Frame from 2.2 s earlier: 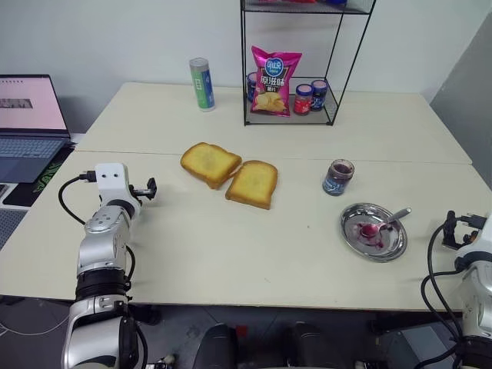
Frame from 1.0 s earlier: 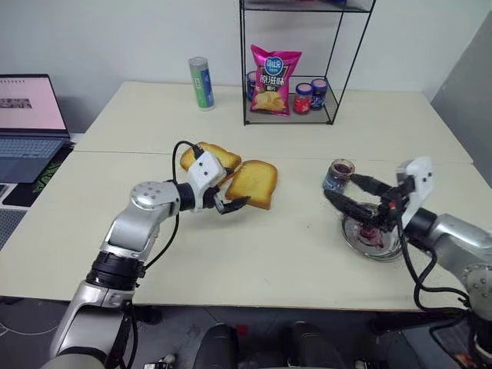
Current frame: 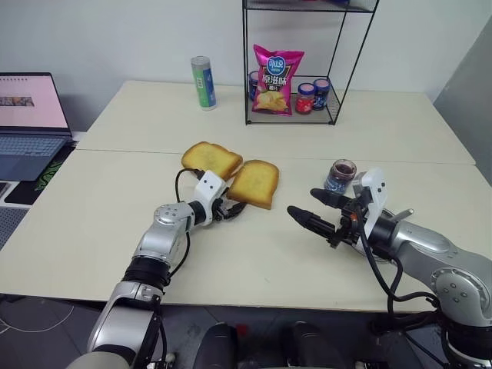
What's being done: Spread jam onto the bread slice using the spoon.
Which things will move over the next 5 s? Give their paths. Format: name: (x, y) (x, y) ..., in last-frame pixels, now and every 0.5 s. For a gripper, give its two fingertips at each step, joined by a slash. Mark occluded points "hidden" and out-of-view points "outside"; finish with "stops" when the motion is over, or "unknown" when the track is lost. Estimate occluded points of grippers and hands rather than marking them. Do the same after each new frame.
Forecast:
toasted bread slice: (253, 184) (268, 187) (282, 213) (289, 231) stops
metal spoon: (384, 223) (384, 223) (384, 223) (384, 223) (384, 223) (384, 223) (384, 223) (383, 222) (384, 211) (388, 184) (373, 156)
left gripper: (246, 204)/(232, 185) (252, 198)/(248, 193) (259, 212)/(257, 209) (260, 226)/(257, 217) (262, 228)/(256, 205) (288, 231)/(280, 195) (314, 239)/(306, 200) (313, 236)/(304, 198) (310, 228)/(300, 191) (305, 209)/(292, 176) (308, 189)/(289, 160)
right gripper: (288, 208)/(311, 191) (297, 213)/(319, 197) (332, 219)/(357, 205) (381, 219)/(398, 209) (416, 211)/(418, 206) (406, 207)/(408, 201) (395, 204)/(396, 197) (394, 205)/(393, 198) (398, 194)/(398, 186) (407, 160)/(407, 152) (390, 131)/(391, 123)

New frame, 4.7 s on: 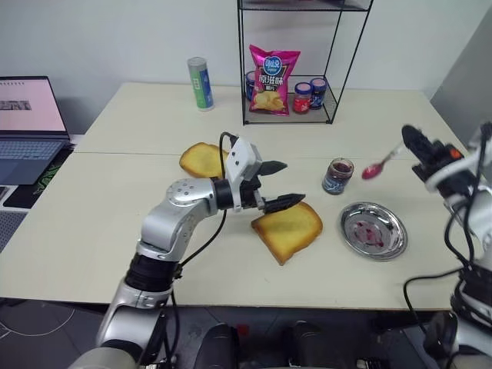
metal spoon: (384, 161) (366, 153) (355, 155) (349, 160) (350, 159) (352, 159) (355, 159) (357, 159) (357, 159) (359, 158) (367, 153)
left gripper: (306, 195)/(288, 165) (309, 184)/(289, 156) (311, 180)/(289, 153) (311, 181)/(289, 154) (309, 181)/(288, 153) (309, 180)/(287, 152) (308, 180)/(287, 152) (308, 180)/(286, 152) (308, 181)/(286, 153) (309, 185)/(288, 155) (314, 185)/(293, 153)
right gripper: (404, 136)/(405, 128) (380, 128)/(381, 120) (361, 130)/(362, 122) (354, 137)/(354, 130) (358, 141)/(359, 133) (367, 142)/(370, 134) (373, 141)/(376, 133) (377, 145)/(381, 136) (379, 145)/(382, 136) (381, 143)/(385, 135) (391, 140)/(395, 131)

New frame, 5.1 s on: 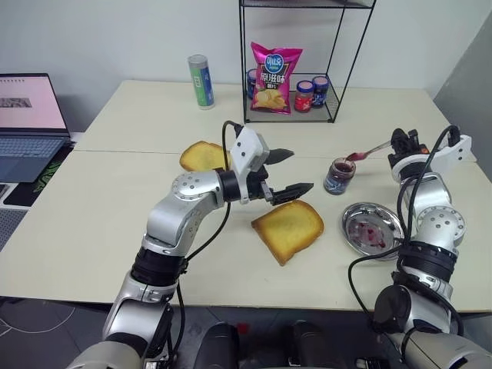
metal spoon: (368, 152) (344, 156) (311, 164) (291, 204) (286, 203) (285, 206) (282, 208) (275, 211) (283, 204) (292, 197) (274, 221)
left gripper: (314, 184)/(294, 153) (294, 206)/(277, 173) (267, 234)/(252, 199) (256, 254)/(241, 220) (263, 252)/(248, 218) (262, 249)/(247, 215) (262, 244)/(247, 212) stops
right gripper: (393, 139)/(397, 130) (365, 137)/(367, 128) (327, 137)/(326, 128) (285, 177)/(282, 170) (277, 177)/(274, 171) (273, 184)/(270, 178) (270, 185)/(267, 179) (266, 187)/(262, 181) (278, 179)/(276, 173) (291, 171)/(289, 165) (278, 196)/(276, 189)

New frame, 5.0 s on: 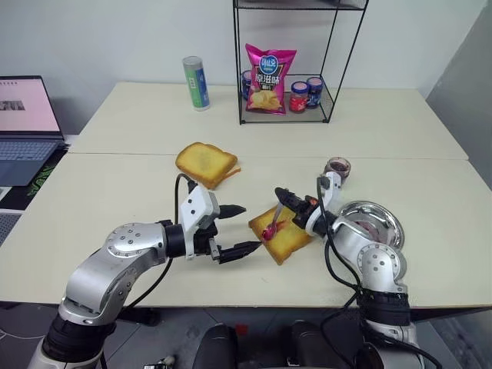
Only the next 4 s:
metal spoon: (274, 221) (302, 208) (287, 198) (296, 217) (329, 208) (401, 209) (392, 228) stops
left gripper: (262, 243)/(247, 209) (263, 242)/(248, 209) (264, 241)/(249, 208) (264, 242)/(248, 208) (278, 238)/(266, 202) (312, 244)/(312, 201) (329, 253)/(332, 212) (315, 245)/(317, 206) (266, 224)/(261, 190)
right gripper: (278, 196)/(276, 189) (305, 183)/(303, 176) (294, 172)/(291, 165) (301, 192)/(299, 185) (338, 184)/(338, 176) (423, 189)/(426, 180) (415, 213)/(419, 203) (416, 206)/(427, 197) (420, 179)/(455, 178)

